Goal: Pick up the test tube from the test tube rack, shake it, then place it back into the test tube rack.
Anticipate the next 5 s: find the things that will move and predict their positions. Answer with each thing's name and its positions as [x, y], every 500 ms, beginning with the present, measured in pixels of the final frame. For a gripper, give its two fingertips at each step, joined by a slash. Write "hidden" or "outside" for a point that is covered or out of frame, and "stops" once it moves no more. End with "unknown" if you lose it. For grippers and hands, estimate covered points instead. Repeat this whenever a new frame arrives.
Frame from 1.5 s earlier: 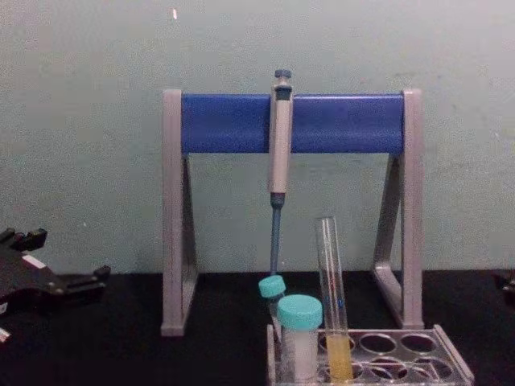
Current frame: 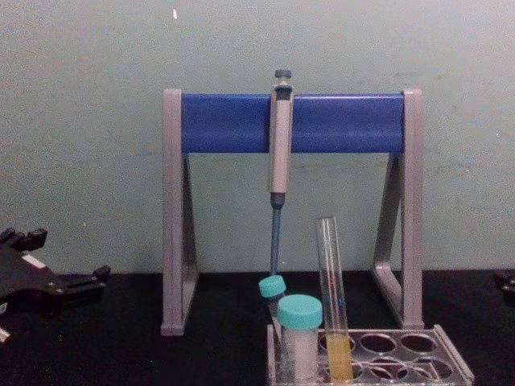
glass test tube with yellow liquid: [336, 319] [336, 319] [336, 319] [336, 319] [336, 319] [336, 319] [336, 319] [336, 319] [339, 318] [342, 314] [344, 306]
robot's right gripper: [501, 276]/outside [486, 291]/outside [428, 301]/[479, 269] [350, 284]/[396, 258] [305, 273]/[350, 248] [294, 280]/[339, 251] [291, 281]/[335, 252] [294, 278]/[332, 253] [306, 270]/[323, 259] [311, 268]/[321, 261] [316, 254]/[327, 247]

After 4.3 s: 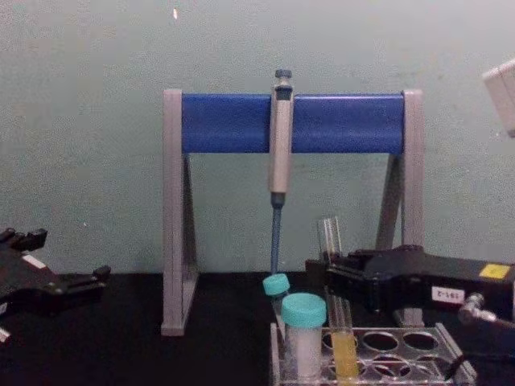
glass test tube with yellow liquid: [340, 318] [343, 309] [349, 293] [355, 263] [362, 200] [373, 182] [374, 204] [361, 211] [373, 186] [411, 197] [390, 224]
robot's right gripper: [311, 268]/[321, 261] [312, 264]/[323, 257] [325, 244]/[336, 238] [333, 204]/[344, 199] [344, 140]/[356, 135] [352, 129]/[365, 126] [385, 149]/[397, 143] [338, 149]/[349, 145] [356, 129]/[368, 125] [394, 139]/[406, 134] [366, 166]/[377, 159]

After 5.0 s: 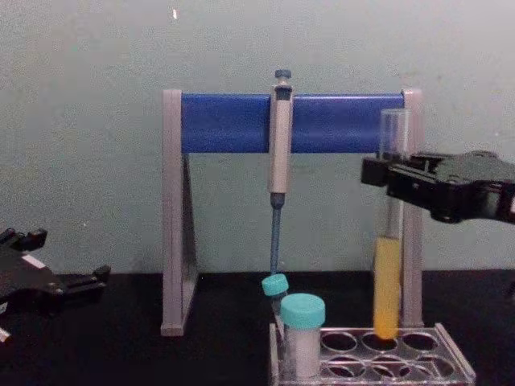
glass test tube with yellow liquid: [390, 224] [368, 182] [382, 179] [396, 210] [376, 220] [373, 176] [382, 175] [384, 179] [380, 201] [371, 230] [362, 247]
robot's right gripper: [366, 166]/[377, 159] [353, 127]/[365, 123] [368, 125]/[380, 122] [396, 147]/[408, 141] [354, 159]/[365, 154] [358, 122]/[370, 118] [367, 121]/[380, 118] [369, 123]/[381, 119] [366, 135]/[377, 132] [353, 168]/[363, 164] [342, 183]/[353, 179]

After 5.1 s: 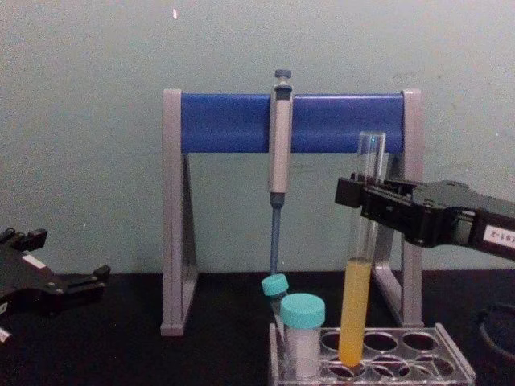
glass test tube with yellow liquid: [360, 249] [357, 267] [353, 289] [350, 305] [349, 316] [348, 319] [342, 319] [338, 318] stops
robot's right gripper: [342, 186]/[352, 182] [337, 208]/[347, 202] [332, 231]/[343, 226] [327, 251]/[338, 244] [327, 265]/[338, 258] [326, 270]/[337, 263] [323, 271]/[338, 261] [310, 277]/[347, 255] [308, 280]/[352, 253] [311, 249]/[355, 223] [392, 159]/[446, 141]

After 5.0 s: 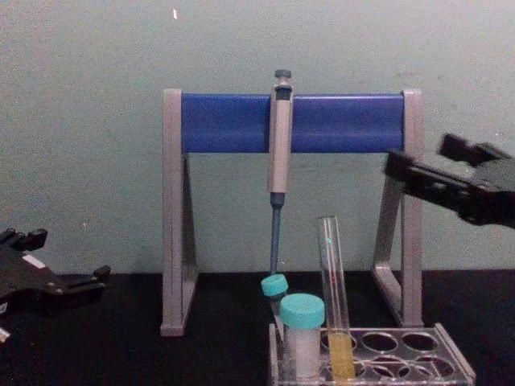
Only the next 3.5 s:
robot's right gripper: [392, 159]/[446, 141] [478, 247]/outside [480, 320]/outside [476, 344]/outside stops

